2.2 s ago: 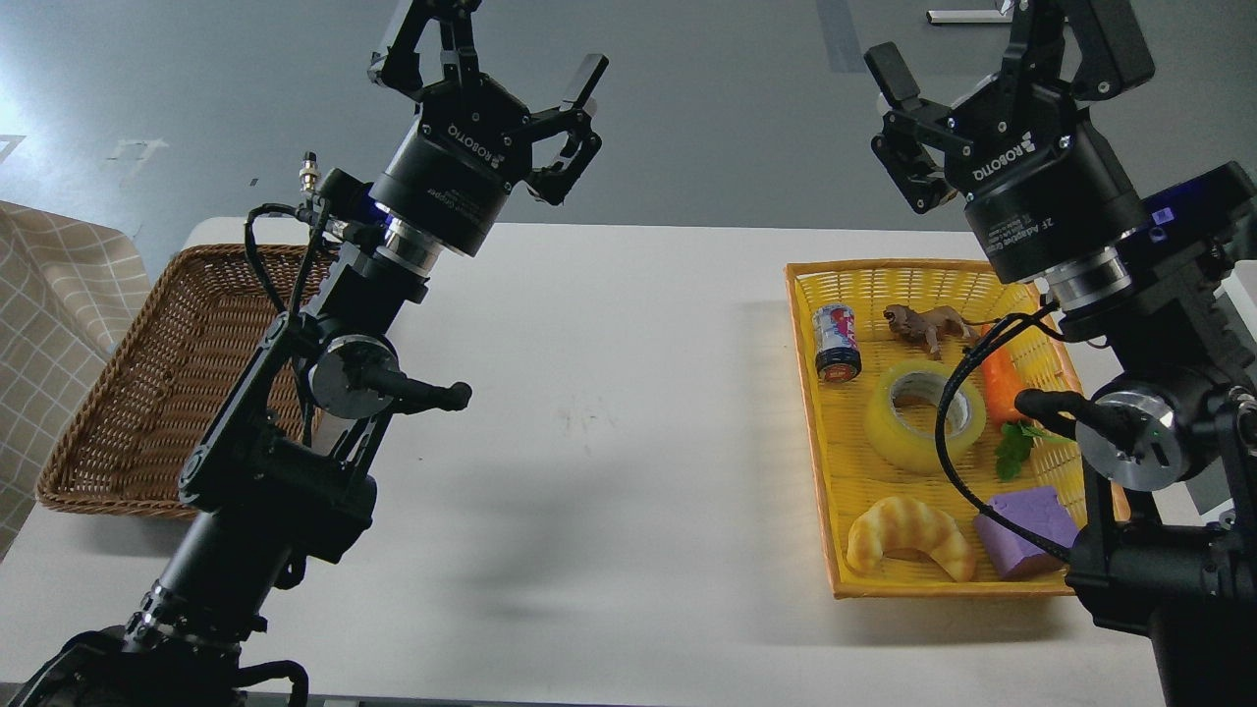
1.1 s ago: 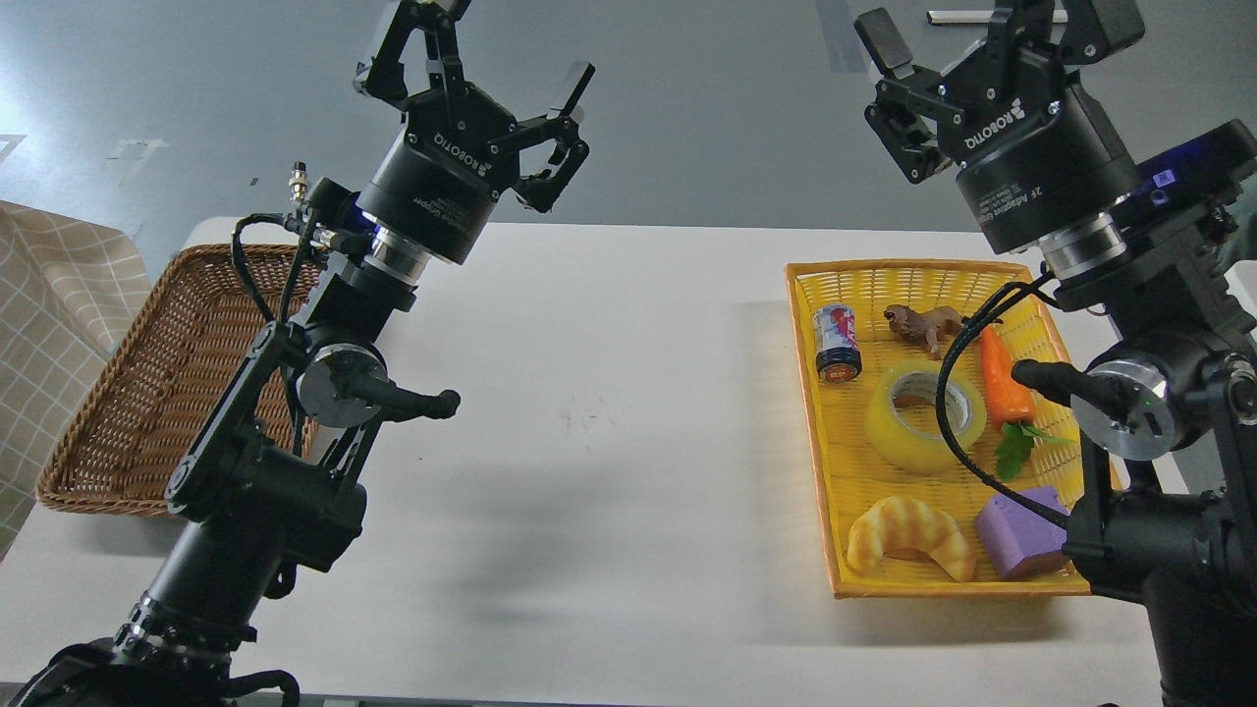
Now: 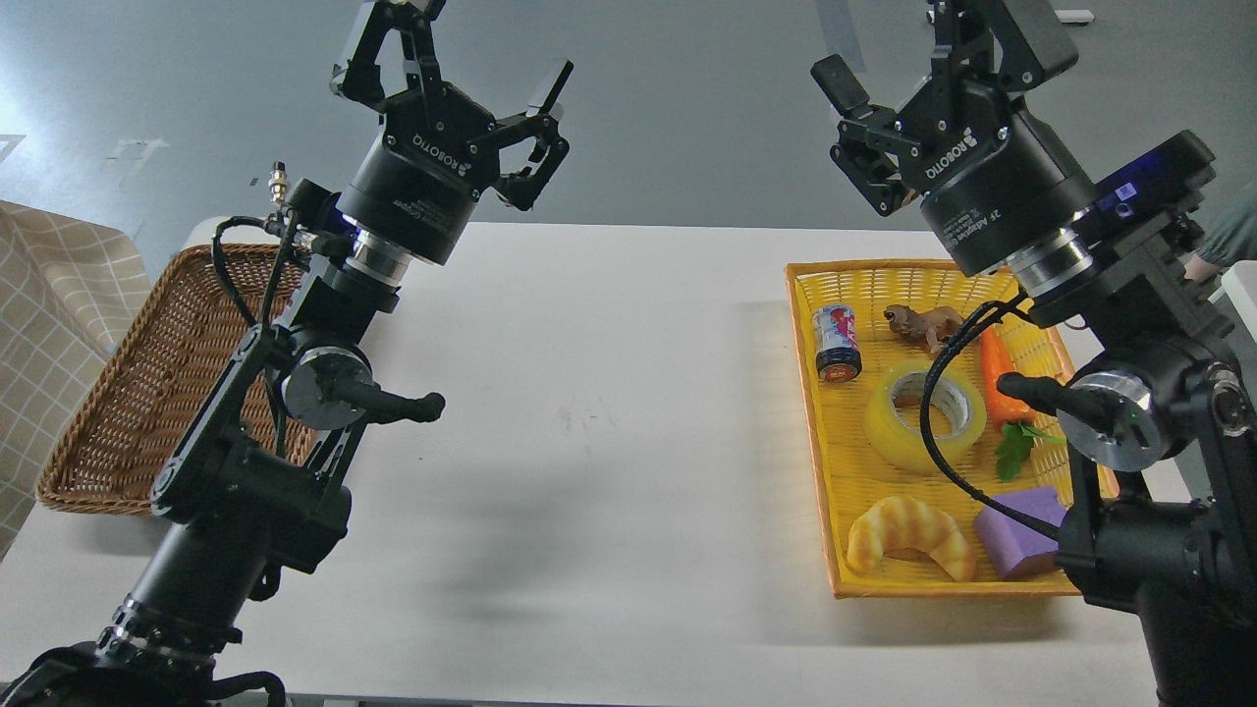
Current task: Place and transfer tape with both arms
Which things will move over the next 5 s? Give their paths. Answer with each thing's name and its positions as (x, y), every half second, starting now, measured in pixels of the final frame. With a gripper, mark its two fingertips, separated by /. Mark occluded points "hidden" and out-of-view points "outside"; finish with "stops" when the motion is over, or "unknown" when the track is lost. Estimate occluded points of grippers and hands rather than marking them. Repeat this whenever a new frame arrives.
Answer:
yellow plastic basket: (958, 420) (958, 420) (958, 420) (958, 420) (958, 420) (958, 420) (958, 420) (958, 420) (960, 422) (964, 434) (966, 452)
small can: (837, 342) (837, 342) (837, 342) (837, 342) (837, 342) (837, 342) (837, 342) (837, 342) (837, 344) (829, 359) (813, 385)
brown toy animal: (929, 328) (929, 328) (929, 328) (929, 328) (929, 328) (929, 328) (929, 328) (929, 328) (929, 328) (914, 332) (886, 340)
toy croissant: (909, 536) (909, 536) (909, 536) (909, 536) (909, 536) (909, 536) (909, 536) (909, 536) (912, 538) (934, 550) (968, 570)
purple block: (1029, 532) (1029, 532) (1029, 532) (1029, 532) (1029, 532) (1029, 532) (1029, 532) (1029, 532) (1032, 533) (1047, 530) (1068, 522)
robot's left gripper: outside/(555, 56) outside/(559, 51) outside/(548, 60) outside/(545, 73) outside/(539, 85) outside/(530, 76) outside/(528, 72) outside/(529, 69) outside/(526, 69) outside/(519, 66) outside/(516, 67)
robot's right gripper: outside/(826, 53) outside/(848, 41) (1049, 65)/(1131, 77) (1014, 286)/(1099, 272) (958, 358)/(1035, 346) (944, 394)/(1015, 383) (931, 402)/(998, 391) (931, 409)/(994, 399) (938, 420)/(982, 414) (939, 427)/(962, 424) (964, 411)/(981, 408)

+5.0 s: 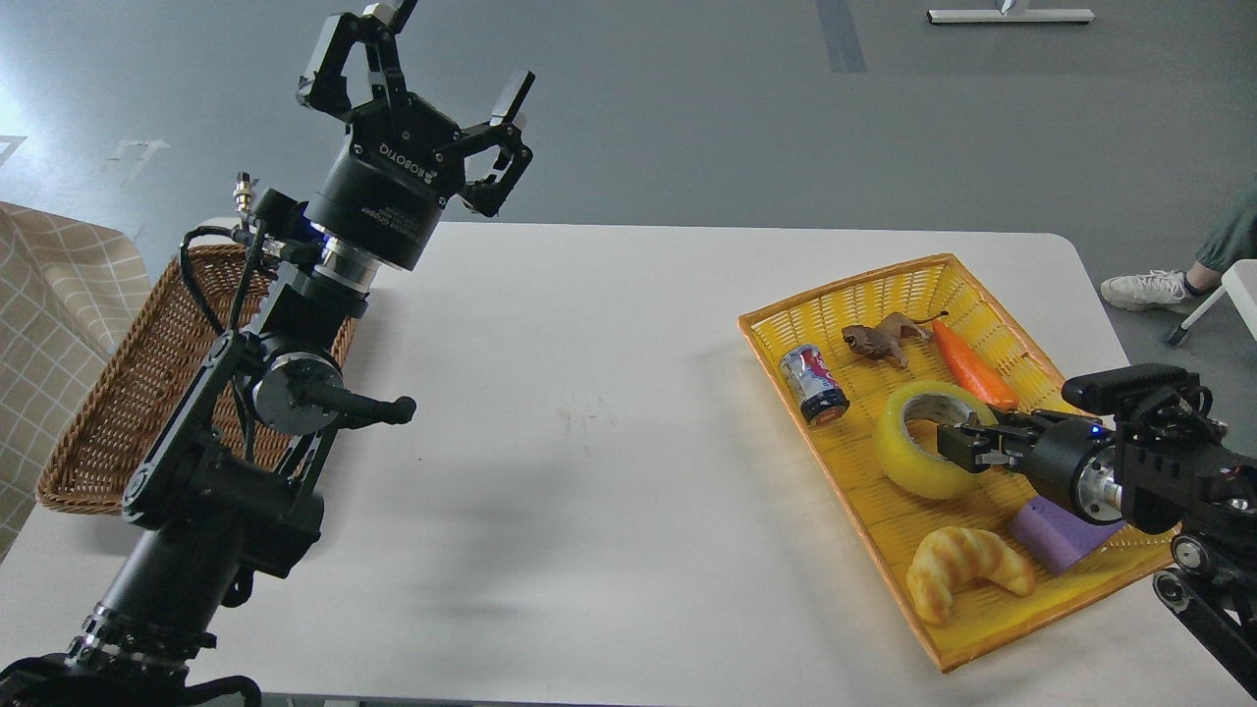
yellow tape roll: (935, 438) (949, 396) (915, 324) (832, 299) (763, 316) (691, 350) (644, 375) (642, 387) (651, 409) (679, 420) (695, 417)
robot's left gripper: outside/(516, 67) outside/(512, 65) outside/(510, 65) outside/(499, 61) outside/(480, 54) outside/(463, 45) outside/(424, 46) outside/(417, 56) outside/(413, 62) outside/(409, 63) outside/(408, 29)
robot's right gripper: (963, 413)/(980, 410) (983, 367)/(999, 364) (952, 286)/(969, 283) (844, 266)/(860, 264) (787, 298)/(802, 295) (707, 324)/(722, 319) (655, 351)/(669, 347) (663, 365)/(679, 361) (649, 370)/(698, 361) (673, 257)/(738, 269) outside/(801, 68)

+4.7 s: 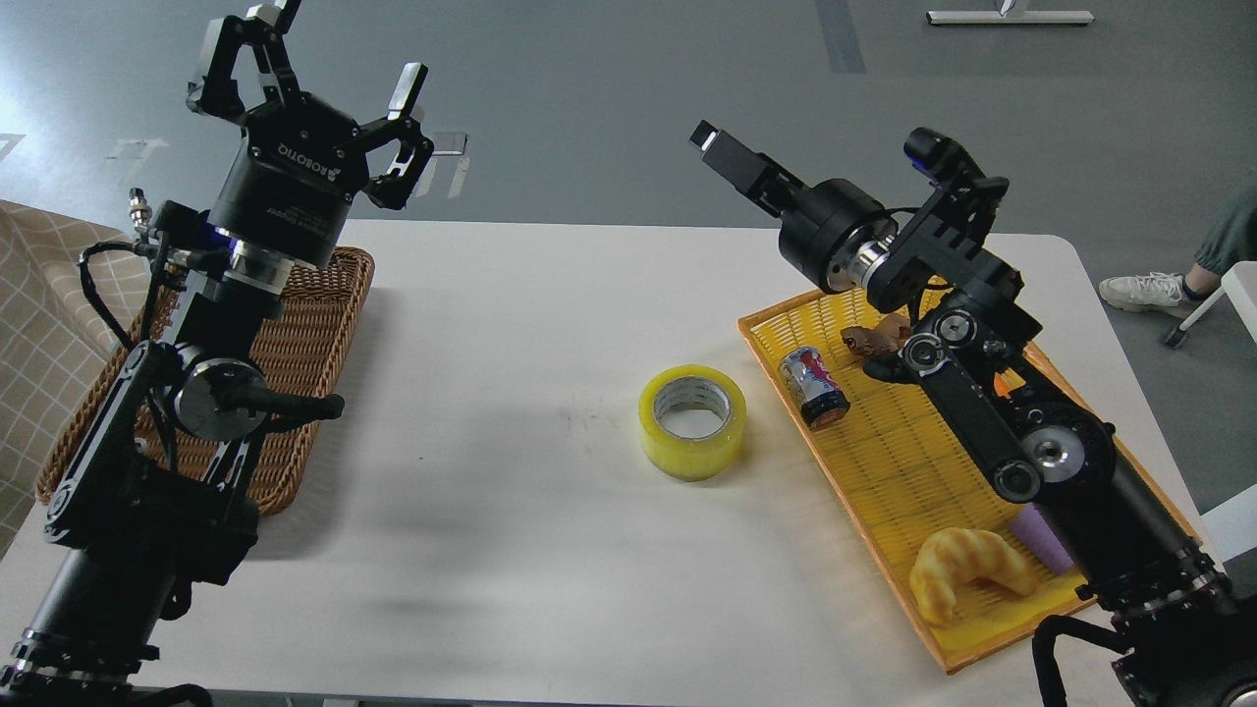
robot's left gripper: outside/(409, 60) outside outside/(426, 8) outside/(476, 27) outside/(477, 60) outside/(480, 73) (576, 139)/(533, 154) (640, 262)/(580, 244) (676, 322)/(617, 298) (712, 368)/(654, 335) (716, 388)/(660, 352)
robot's right gripper: (697, 126)/(748, 167) outside/(888, 28) outside outside outside/(816, 25) outside/(817, 34) outside/(827, 33) outside/(826, 32) outside/(835, 27) outside/(836, 15) outside/(845, 29)

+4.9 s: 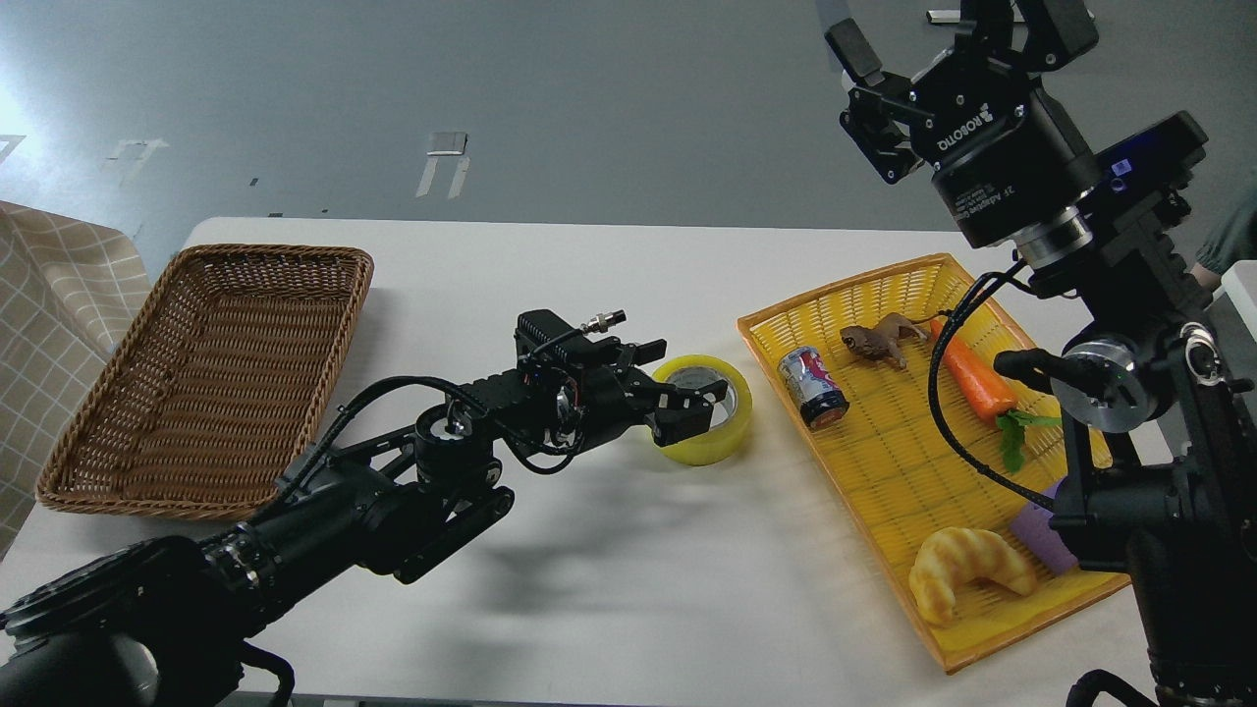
yellow tape roll: (699, 409) (699, 409) (699, 409) (699, 409) (696, 399) (642, 329) (453, 247) (255, 263) (196, 327) (189, 350) (189, 350)
robot's left gripper: (723, 388)/(667, 351) (694, 378)/(637, 345) (691, 388)/(645, 365) (678, 377)/(669, 372) (676, 374)/(671, 371) (633, 279)/(627, 276) (417, 182)/(410, 179) (203, 243)/(190, 240) (167, 317)/(100, 313) (158, 297)/(82, 311) (239, 163)/(195, 197)
robot's right gripper: outside/(843, 19) outside/(847, 40) outside/(851, 71) outside/(863, 65) outside/(865, 76) outside/(867, 73) outside/(866, 81) outside/(865, 85) outside/(863, 85) outside/(862, 89) outside/(873, 93)

